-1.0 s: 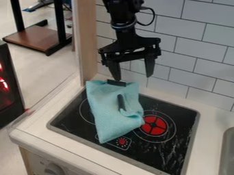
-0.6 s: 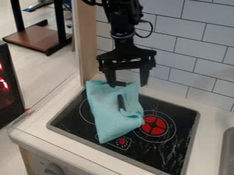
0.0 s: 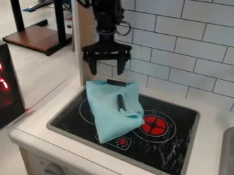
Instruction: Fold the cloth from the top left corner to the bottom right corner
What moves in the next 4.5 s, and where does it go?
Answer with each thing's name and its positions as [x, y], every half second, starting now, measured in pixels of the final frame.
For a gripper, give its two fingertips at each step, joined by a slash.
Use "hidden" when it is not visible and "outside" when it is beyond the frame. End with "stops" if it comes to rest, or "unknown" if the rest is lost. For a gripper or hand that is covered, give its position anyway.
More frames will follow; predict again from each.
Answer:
light blue cloth: [114, 108] [114, 108] [114, 109] [115, 109] [116, 110] [116, 109] [117, 108] [117, 109] [113, 119] [110, 126]
black robot gripper: [94, 75]/[120, 75] [94, 80]/[118, 82] [94, 84]/[117, 86] [100, 86]/[117, 87] [105, 85]/[113, 87] [109, 81]/[116, 83] [112, 76]/[119, 78] [112, 77]/[119, 79] [103, 101]/[111, 104] [95, 121]/[104, 124]

